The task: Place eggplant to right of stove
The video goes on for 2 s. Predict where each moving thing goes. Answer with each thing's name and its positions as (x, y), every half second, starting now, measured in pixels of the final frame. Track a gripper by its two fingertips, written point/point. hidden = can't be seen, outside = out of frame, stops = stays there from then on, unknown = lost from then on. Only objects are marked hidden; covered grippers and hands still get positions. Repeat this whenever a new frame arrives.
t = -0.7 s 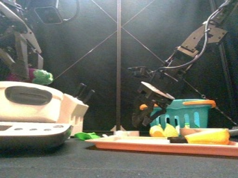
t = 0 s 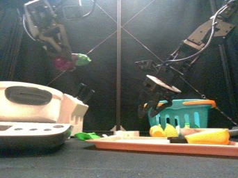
purple toy eggplant: (71, 62) (98, 70) (109, 87) (102, 101) (96, 111)
left gripper: (70, 62)/(73, 66) (92, 71)/(102, 72) (103, 89)/(112, 89) (97, 102)/(106, 102) (93, 113)/(100, 113)
right gripper: (141, 118)/(151, 117) (159, 113)/(170, 112) stops

